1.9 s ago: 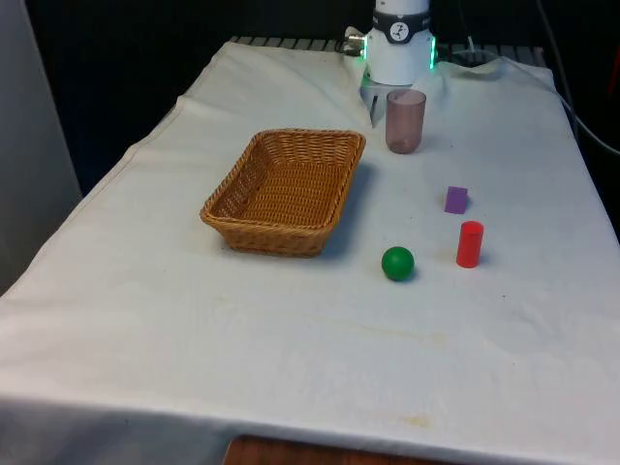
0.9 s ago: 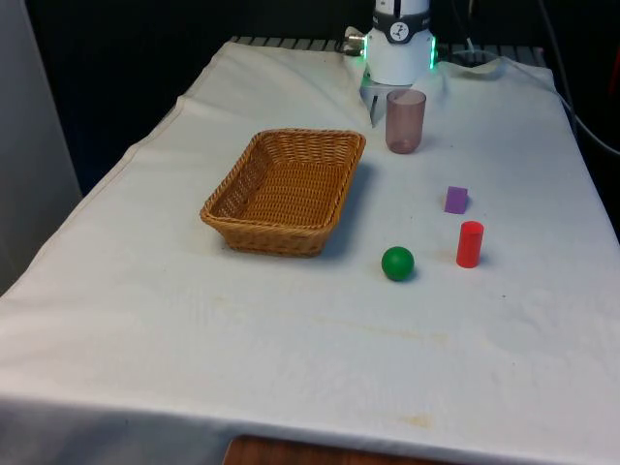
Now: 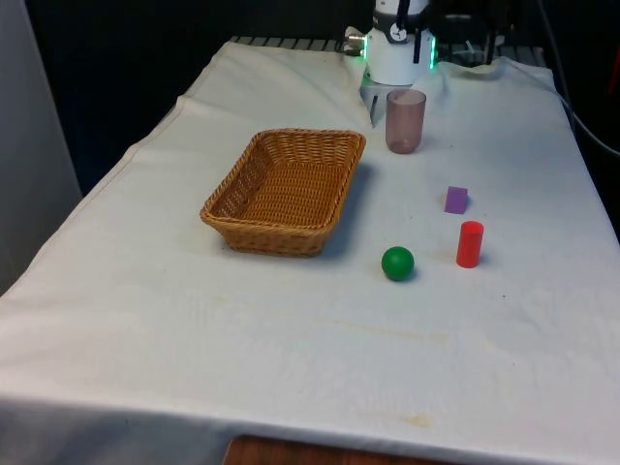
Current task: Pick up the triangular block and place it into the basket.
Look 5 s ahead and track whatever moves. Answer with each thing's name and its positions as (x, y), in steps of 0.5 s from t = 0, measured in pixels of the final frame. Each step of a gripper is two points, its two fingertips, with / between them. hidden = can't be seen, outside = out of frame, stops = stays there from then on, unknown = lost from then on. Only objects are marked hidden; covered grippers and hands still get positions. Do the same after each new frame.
black two-finger gripper: (416, 63)/(488, 65) (418, 90)/(488, 92) (432, 108)/(500, 111) (432, 129)/(499, 133) (433, 150)/(498, 155) (432, 162)/(496, 167) (431, 172)/(494, 176) (430, 182)/(492, 186) (427, 186)/(489, 191) (427, 189)/(483, 194) (434, 193)/(476, 197)

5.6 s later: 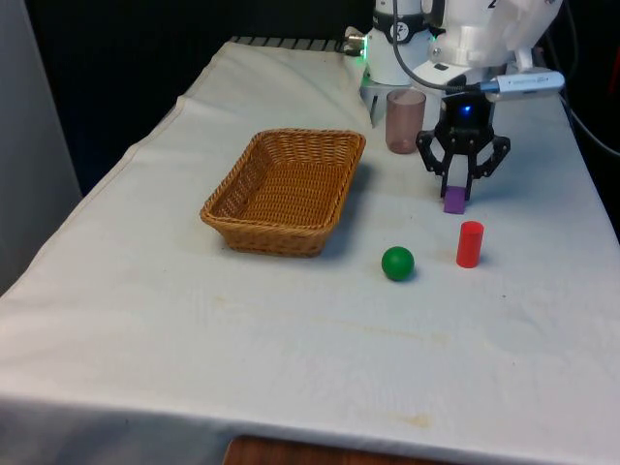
purple triangular block: (454, 200) (460, 171) (461, 145) (448, 128) (419, 120) (382, 118) (342, 127) (306, 140) (290, 163) (288, 178) (279, 175)
black two-finger gripper: (442, 198)/(467, 201) (446, 169)/(473, 172) (447, 144)/(474, 146) (434, 127)/(461, 130) (405, 118)/(433, 122) (368, 116)/(395, 121) (331, 125)/(356, 131) (296, 139)/(319, 145) (280, 161)/(302, 168) (279, 175)/(301, 182) (268, 171)/(311, 182)

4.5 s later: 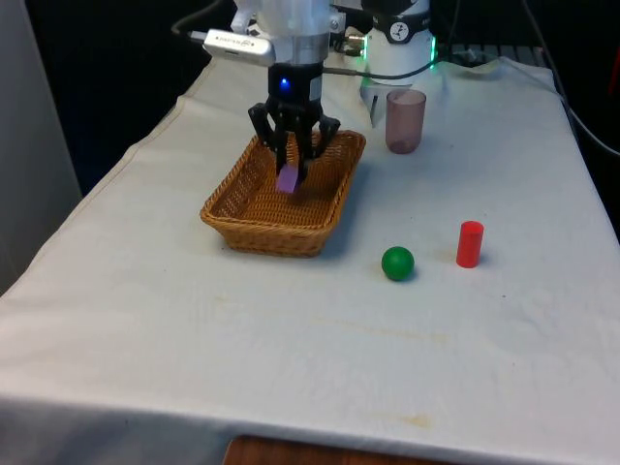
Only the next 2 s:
purple triangular block: (288, 178) (279, 175) (273, 170) (274, 171) (265, 191)
black two-finger gripper: (279, 175)/(301, 182) (268, 171)/(311, 182) (263, 167)/(318, 180) stops

